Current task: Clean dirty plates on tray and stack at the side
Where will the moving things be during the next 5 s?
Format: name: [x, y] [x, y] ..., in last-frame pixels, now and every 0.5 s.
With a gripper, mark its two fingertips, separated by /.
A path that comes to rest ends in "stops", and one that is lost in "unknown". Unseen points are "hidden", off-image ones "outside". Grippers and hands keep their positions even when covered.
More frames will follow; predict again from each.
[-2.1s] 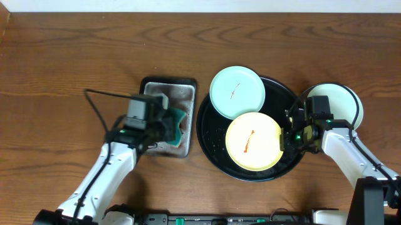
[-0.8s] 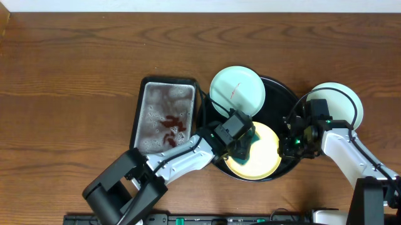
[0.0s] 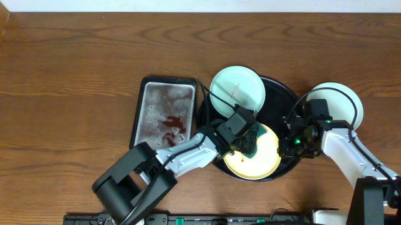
green and yellow sponge: [253, 141] [243, 148] [239, 138] [225, 132] [211, 127] [196, 125] [179, 125] stops
robot's left gripper: [254, 142]/[256, 142] [244, 150]/[245, 151] [251, 138]/[253, 138] [248, 152]/[249, 152] [225, 127]/[227, 127] [184, 116]/[185, 116] [167, 117]/[184, 114] [166, 131]/[186, 128] [179, 131]/[181, 131] [168, 124]/[186, 122] [175, 136]/[188, 133]
robot's right gripper: [279, 151]/[279, 151] [277, 152]/[277, 152] [277, 151]/[277, 151] [277, 151]/[277, 151] [276, 145]/[277, 145] stops

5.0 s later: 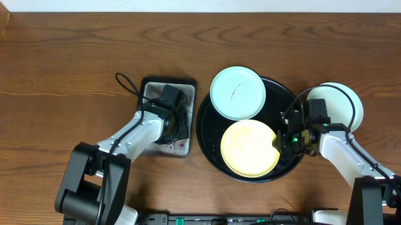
yellow plate: [250, 148] [250, 148] [250, 148] [250, 148] [250, 148] [250, 148] [256, 135] [262, 126] [249, 120] [243, 112] [271, 101]
robot's left gripper: [175, 136]/[188, 133] [175, 130]/[185, 128] [169, 128]/[188, 125] [172, 121]/[186, 118] [172, 119]/[186, 118] [168, 125]/[186, 124] stops
robot's right gripper: [274, 144]/[279, 144] [274, 144]/[279, 144] [273, 144]/[279, 144] [273, 143]/[279, 144] [273, 143]/[279, 144] [275, 143]/[277, 143] [276, 142]/[276, 142] [296, 120]/[296, 120] [275, 112]/[275, 112] [267, 109]/[267, 109] [294, 104]/[294, 104]

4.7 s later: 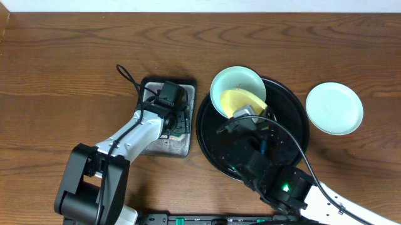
yellow plate: [245, 109] [289, 96] [337, 100] [334, 108] stops
mint plate with red streak: [237, 93] [237, 93] [237, 93] [237, 93] [237, 93] [237, 93] [237, 93] [242, 112] [244, 123] stops
robot's left gripper: [166, 126]/[187, 125] [166, 126]/[187, 125] [166, 126]/[187, 125] [166, 126]/[187, 125] [166, 126]/[187, 125] [166, 126]/[187, 125] [166, 126]/[187, 125] [166, 126]/[187, 125] [167, 119]/[186, 118] [170, 119]/[183, 118] [178, 120]/[179, 120]
robot's right gripper: [269, 108]/[269, 108] [321, 105]/[321, 105] [355, 123]/[355, 123] [339, 95]/[345, 107] [275, 84]/[293, 84] [255, 83]/[275, 80] [260, 91]/[264, 91] [267, 109]/[267, 109] [269, 119]/[269, 119] stops

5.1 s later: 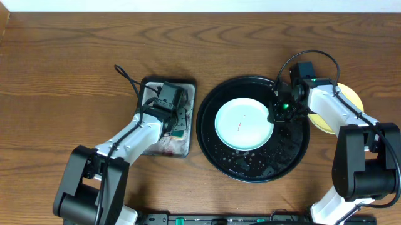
green and yellow sponge: [176, 124] [171, 110] [169, 104] [167, 98] [167, 88] [167, 90] [177, 111] [184, 124] [187, 119] [207, 110] [229, 119]
mint plate with red streak: [244, 124] [244, 123] [244, 124] [243, 124] [243, 124] [242, 124] [242, 124] [242, 124] [242, 124] [236, 130] [229, 136]
robot's left gripper: [177, 120]/[179, 120] [167, 105]/[169, 105] [167, 102]/[168, 102] [163, 98]/[163, 98] [162, 87]/[162, 87] [162, 88]/[162, 88] [174, 109]/[176, 109] [186, 118]/[187, 118] [190, 115]/[192, 115] [204, 106]/[206, 106] [232, 121]/[234, 122]
robot's right gripper: [269, 119]/[269, 119] [269, 119]/[270, 119] [268, 118]/[270, 118] [268, 118]/[270, 118] [269, 118]/[270, 118] [269, 117]/[270, 117] [269, 117]/[269, 117] [269, 117]/[269, 117] [269, 118]/[269, 118] [262, 126]/[262, 126] [255, 131]/[255, 131]

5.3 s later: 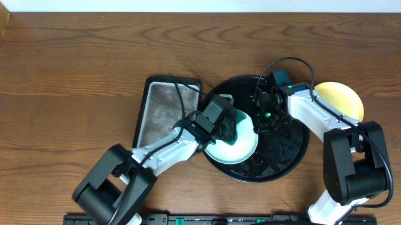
green and yellow sponge: [232, 127] [217, 127] [235, 131] [214, 121] [190, 117] [175, 118] stops
mint plate with red streak: [229, 136] [229, 136] [229, 136] [229, 135] [233, 130] [243, 115] [254, 95] [252, 86] [250, 82] [261, 88] [306, 91]
robot's left gripper: [233, 128]/[236, 128] [217, 127]/[219, 127] [236, 128]/[239, 129] [216, 123]/[217, 123] [185, 109]/[187, 109] [171, 113]/[178, 112] [162, 115]/[184, 112] [159, 119]/[182, 116] stops
robot's right gripper: [255, 130]/[255, 130] [255, 130]/[255, 130] [255, 130]/[255, 130] [255, 130]/[255, 130] [254, 121]/[254, 121] [278, 100]/[278, 100] [284, 92]/[284, 92] [271, 90]/[271, 90] [273, 87]/[273, 87] [289, 85]/[289, 85] [333, 107]/[333, 107]

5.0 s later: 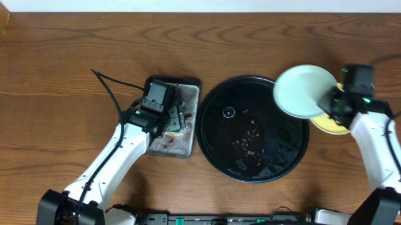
mint plate with red streak: [306, 91] [305, 92] [283, 88] [261, 85] [257, 82] [283, 86] [316, 94] [323, 98] [329, 103] [335, 106] [335, 106]
robot's left gripper: [159, 119]/[182, 116] [159, 119]/[182, 116] [159, 119]/[182, 116] [159, 119]/[182, 116] [159, 119]/[182, 116] [159, 119]/[182, 116] [159, 119]/[182, 116] [159, 119]/[182, 116] [159, 119]/[183, 116] [139, 133]/[165, 125] [132, 138]/[158, 131]
robot's right gripper: [333, 107]/[333, 107] [328, 108]/[328, 108] [301, 93]/[301, 93] [289, 81]/[289, 81] [276, 83]/[276, 83] [300, 86]/[300, 86] [352, 111]/[352, 111] [359, 117]/[365, 125] [312, 94]/[333, 108] [269, 119]/[297, 118] [280, 118]/[313, 115]

